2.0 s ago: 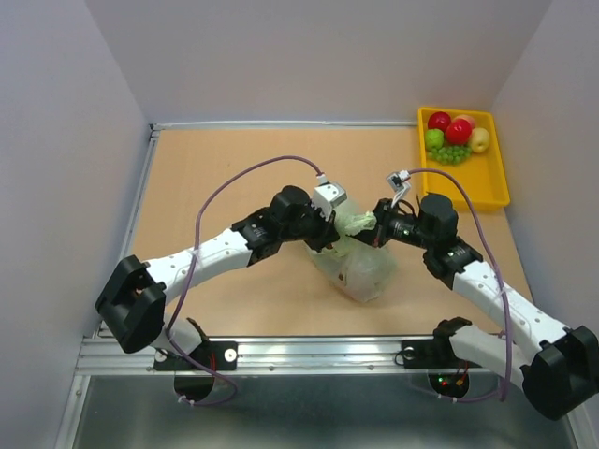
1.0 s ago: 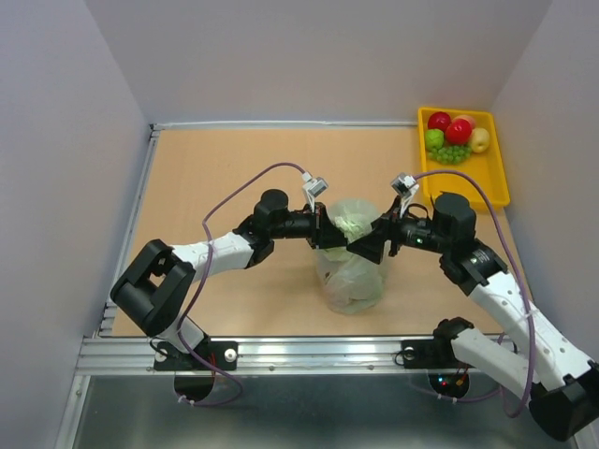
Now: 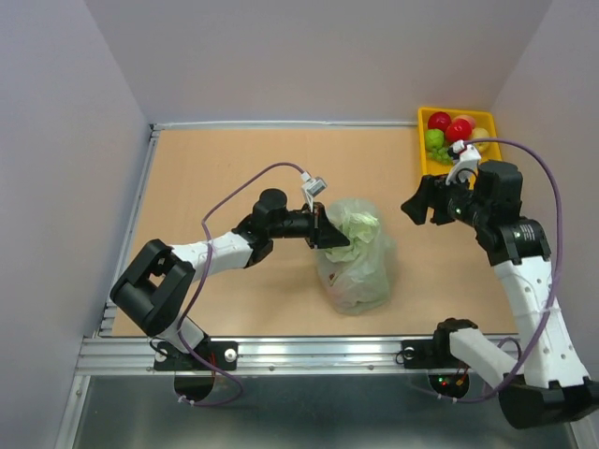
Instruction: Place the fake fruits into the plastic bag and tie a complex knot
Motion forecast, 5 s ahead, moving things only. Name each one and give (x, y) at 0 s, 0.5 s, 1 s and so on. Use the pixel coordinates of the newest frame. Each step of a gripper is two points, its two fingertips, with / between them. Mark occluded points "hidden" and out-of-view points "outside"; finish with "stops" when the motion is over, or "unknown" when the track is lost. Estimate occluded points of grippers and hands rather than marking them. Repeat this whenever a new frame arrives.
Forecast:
pale green plastic bag of fruit: (356, 257) (355, 258) (355, 259) (336, 250) (315, 239) (328, 248) (329, 249) (332, 251) (337, 251) stops
robot's left gripper: (350, 241)/(350, 241) (345, 251)/(345, 251) (357, 251)/(357, 251) (346, 229)/(346, 229) (335, 215)/(335, 215) (339, 228)/(339, 228) (337, 236)/(337, 236) (340, 239)/(340, 239) (344, 232)/(344, 232) (339, 234)/(339, 234) (324, 252)/(324, 252)
robot's right gripper: (402, 204)/(425, 200) (386, 234)/(393, 231) (360, 254)/(365, 248) (328, 234)/(332, 229) (313, 212)/(317, 210) (332, 232)/(348, 220) (343, 237)/(347, 233) (331, 238)/(342, 233) (327, 227)/(344, 224) (350, 231)/(370, 219) (368, 245)/(384, 235)

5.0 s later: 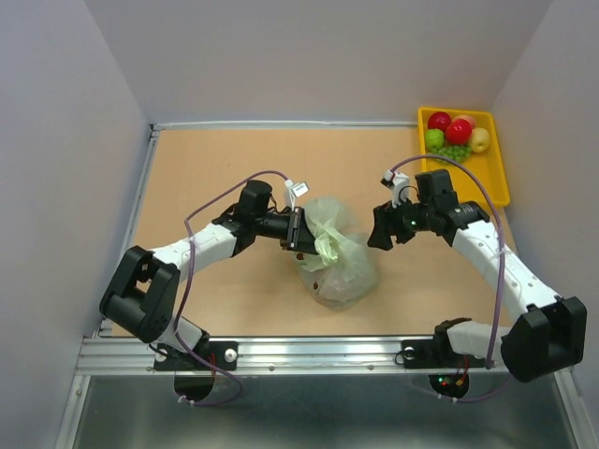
robot's left gripper: (324, 252)/(324, 252) (322, 243)/(322, 243) (315, 260)/(315, 260) (347, 243)/(347, 243) (345, 241)/(345, 241) (347, 235)/(347, 235) (346, 241)/(346, 241) (346, 242)/(346, 242) (346, 242)/(346, 242) (354, 246)/(354, 246) (354, 247)/(354, 247)
robot's right gripper: (367, 244)/(384, 233) (366, 255)/(378, 242) (359, 256)/(366, 245) (331, 260)/(335, 252) (311, 250)/(320, 243) (308, 242)/(322, 233) (336, 242)/(352, 225) (343, 241)/(348, 235) (341, 240)/(341, 240) (336, 238)/(336, 238) (332, 239)/(341, 227)

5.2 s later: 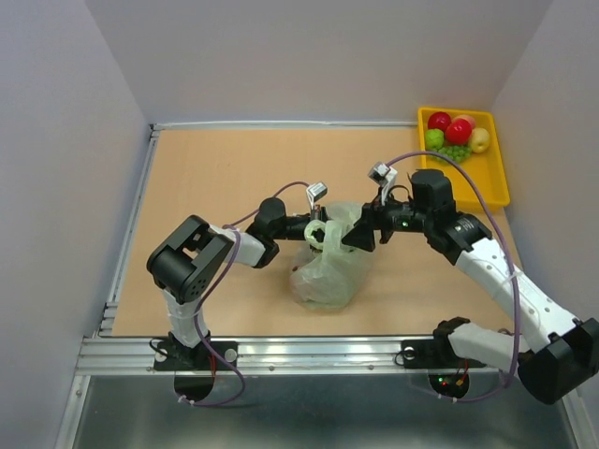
robot's left gripper: (353, 247)/(353, 247) (353, 247)/(353, 247) (354, 249)/(354, 249) (357, 242)/(357, 242) (354, 223)/(354, 223) (352, 226)/(352, 226) (352, 225)/(352, 225) (352, 225)/(352, 225) (355, 228)/(355, 228) (357, 228)/(357, 228) (361, 236)/(361, 236)
robot's right gripper: (341, 239)/(353, 225) (350, 248)/(355, 244) (336, 245)/(348, 235) (325, 236)/(338, 228) (315, 222)/(326, 212) (319, 245)/(329, 228) (333, 252)/(349, 236) (333, 249)/(344, 240) (325, 242)/(334, 233) (318, 240)/(328, 232) (335, 247)/(349, 226)

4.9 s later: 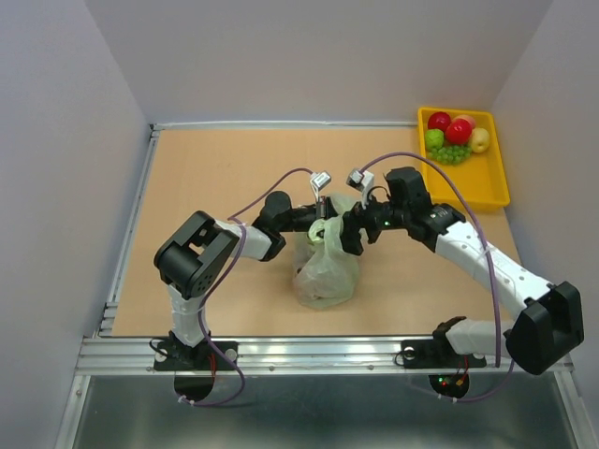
robot's left gripper: (361, 235)/(361, 235) (360, 237)/(360, 237) (360, 238)/(361, 237) (360, 239)/(361, 237) (360, 240)/(361, 236) (360, 240)/(361, 236) (360, 239)/(361, 234) (352, 235)/(353, 233) (297, 190)/(303, 197) (320, 219)/(320, 248) (331, 229)/(331, 255)
robot's right gripper: (332, 246)/(345, 226) (363, 242)/(373, 225) (381, 247)/(387, 227) (372, 243)/(378, 222) (362, 241)/(367, 220) (356, 244)/(361, 225) (353, 234)/(357, 225) (355, 233)/(355, 233) stops

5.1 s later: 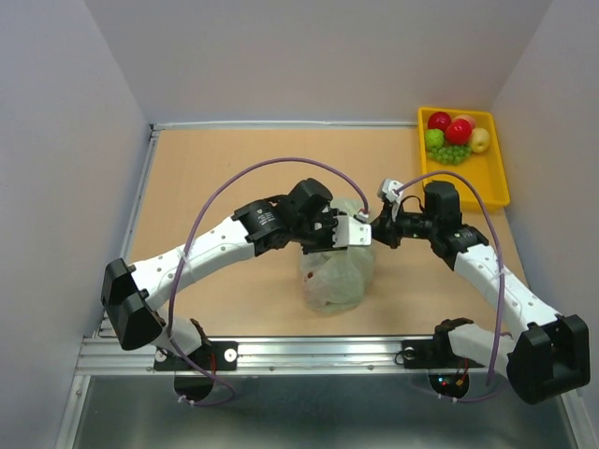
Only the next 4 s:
pale green plastic bag of fruit: (337, 256) (338, 255) (334, 248) (330, 241) (327, 207) (324, 165) (317, 156) (311, 166) (311, 166)
robot's left gripper: (331, 235)/(331, 244) (313, 226)/(313, 226) (290, 224)/(290, 224) (273, 217)/(273, 217) (266, 223)/(266, 223) (264, 147)/(264, 147) (259, 144)/(259, 144) (216, 126)/(241, 134) (205, 144)/(236, 154)
robot's right gripper: (360, 232)/(360, 232) (365, 232)/(365, 232) (379, 230)/(379, 230) (397, 224)/(397, 224) (400, 237)/(400, 237) (399, 169)/(399, 169) (373, 168)/(373, 168) (379, 158)/(402, 147) (394, 179)/(422, 170)

